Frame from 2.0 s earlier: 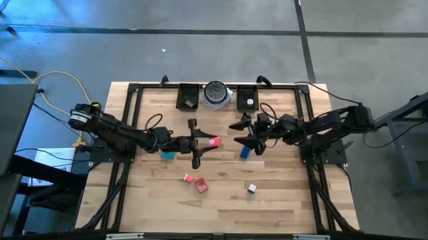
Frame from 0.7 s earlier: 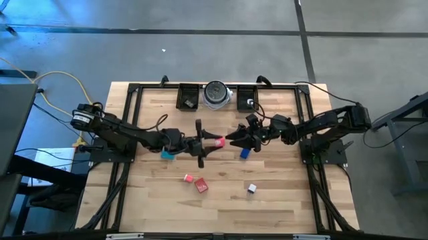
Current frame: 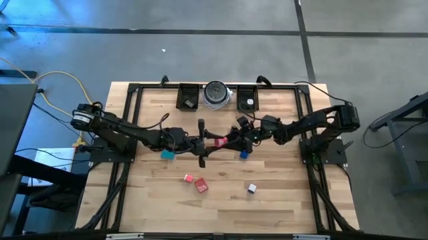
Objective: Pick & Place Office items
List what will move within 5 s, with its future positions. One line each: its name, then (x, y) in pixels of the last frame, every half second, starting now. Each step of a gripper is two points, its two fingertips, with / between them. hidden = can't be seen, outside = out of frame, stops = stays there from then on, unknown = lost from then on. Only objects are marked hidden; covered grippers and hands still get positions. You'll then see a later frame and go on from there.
pink and white eraser: (221, 142) (221, 143) (222, 144) (231, 138) (240, 132) (248, 125) (251, 115) (254, 105) (256, 101) (254, 98) (252, 91)
robot's left gripper: (224, 139)/(224, 146) (224, 139)/(224, 146) (224, 137)/(224, 147) (221, 135)/(222, 147) (201, 132)/(203, 145) (198, 134)/(199, 146) (197, 133)/(199, 145) (197, 135)/(198, 147) (196, 138)/(197, 150) stops
robot's right gripper: (222, 146)/(219, 142) (222, 146)/(220, 143) (223, 147)/(221, 144) (225, 146)/(222, 143) (238, 143)/(234, 139) (247, 130)/(248, 124) (249, 121)/(251, 116) (251, 106)/(253, 101) (256, 107)/(258, 102) (252, 100)/(254, 95) (251, 94)/(254, 90)

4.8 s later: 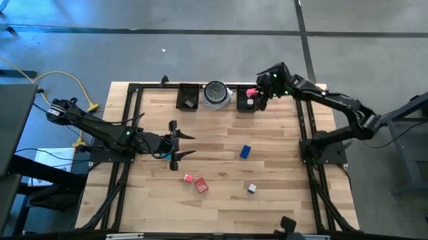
robot's left gripper: (195, 138)/(196, 150) (195, 139)/(195, 150) (195, 139)/(195, 150) (195, 139)/(195, 150) (195, 140)/(195, 151) (195, 140)/(195, 151) (195, 140)/(195, 151) (195, 139)/(195, 150) (187, 129)/(188, 140) (172, 134)/(171, 145) (170, 139)/(169, 150)
robot's right gripper: (251, 95)/(253, 91) (250, 92)/(252, 88) (251, 93)/(253, 88) (251, 93)/(253, 88) (251, 95)/(253, 91) (251, 98)/(253, 94) (248, 98)/(252, 91) (250, 93)/(254, 83) (246, 85)/(250, 75) (264, 109)/(264, 96) (269, 136)/(264, 123)

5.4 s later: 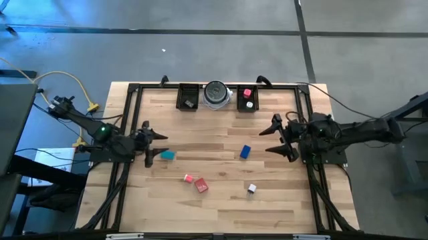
robot's left gripper: (168, 138)/(169, 148) (163, 146)/(164, 155) (164, 149)/(164, 158) (166, 148)/(167, 157) (165, 151)/(165, 160) (166, 149)/(166, 158) (170, 146)/(170, 156) (169, 148)/(169, 157) (169, 148)/(169, 156) (168, 149)/(168, 156) (167, 152)/(167, 158)
robot's right gripper: (265, 149)/(259, 135) (261, 155)/(256, 141) (253, 156)/(249, 141) (252, 156)/(249, 142) (252, 157)/(249, 142) (252, 157)/(249, 142) (253, 158)/(249, 144) (253, 160)/(249, 145) stops

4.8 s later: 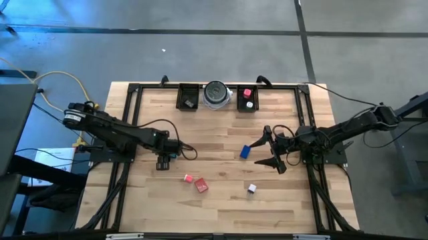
teal box: (170, 155) (170, 155) (169, 148) (175, 134) (187, 131) (195, 129) (198, 129) (201, 128) (203, 129) (204, 128) (207, 126)
robot's left gripper: (168, 151)/(168, 158) (168, 151)/(168, 157) (172, 145)/(172, 151) (176, 132)/(177, 139) (190, 131)/(191, 138) (197, 124)/(199, 131) (200, 123)/(201, 130) (200, 123)/(201, 129) (203, 123)/(204, 130) (204, 123)/(205, 130) (210, 123)/(211, 129)
robot's right gripper: (254, 162)/(249, 148) (254, 162)/(249, 148) (253, 161)/(249, 146) (252, 154)/(250, 140) (244, 139)/(245, 128) (234, 135)/(235, 125) (221, 134)/(223, 124) (211, 136)/(212, 126) (209, 131)/(211, 122) stops

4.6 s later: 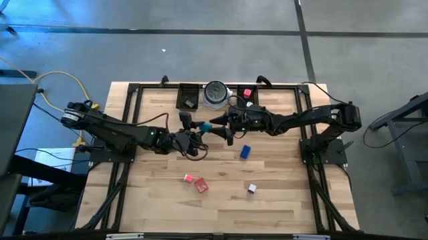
teal box: (205, 127) (207, 126) (209, 125) (209, 125) (210, 125) (209, 126) (209, 128) (213, 132) (216, 134) (218, 132) (216, 130)
robot's left gripper: (205, 123)/(206, 129) (210, 122)/(211, 128) (209, 119)/(210, 125) (209, 121)/(210, 127) (209, 121)/(210, 127) (209, 124)/(210, 132) (201, 124)/(205, 135) (202, 127)/(204, 138) (196, 125)/(197, 136) (198, 130)/(196, 138) (201, 131)/(198, 137)
robot's right gripper: (209, 129)/(210, 122) (209, 130)/(210, 124) (209, 131)/(210, 126) (209, 131)/(210, 125) (210, 129)/(210, 126) (210, 129)/(210, 128) (211, 132)/(211, 130) (214, 135)/(214, 132) (217, 136)/(217, 134) (219, 133)/(219, 131) (219, 130)/(218, 129)

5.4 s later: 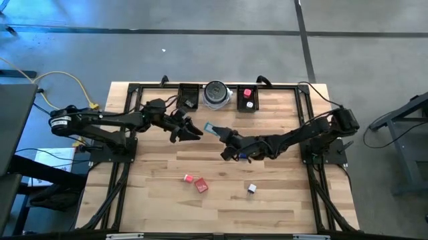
teal box: (212, 129) (211, 136) (210, 138) (209, 137) (209, 137) (208, 136) (208, 136) (207, 127) (203, 111) (192, 103) (188, 100)
robot's left gripper: (203, 135)/(200, 139) (203, 133)/(201, 137) (206, 134)/(204, 137) (207, 136)/(204, 138) (206, 138)/(205, 139) (206, 137)/(205, 138) (206, 135)/(205, 136) (205, 126)/(204, 127) (200, 111)/(200, 112) (189, 103)/(190, 104) (184, 99)/(185, 100)
robot's right gripper: (214, 129)/(213, 128) (213, 136)/(212, 136) (211, 137)/(211, 137) (211, 137)/(210, 137) (211, 136)/(210, 136) (211, 137)/(210, 137) (213, 135)/(212, 133) (226, 131)/(227, 126) (239, 135)/(242, 129) (243, 136)/(245, 130) (243, 136)/(245, 130)

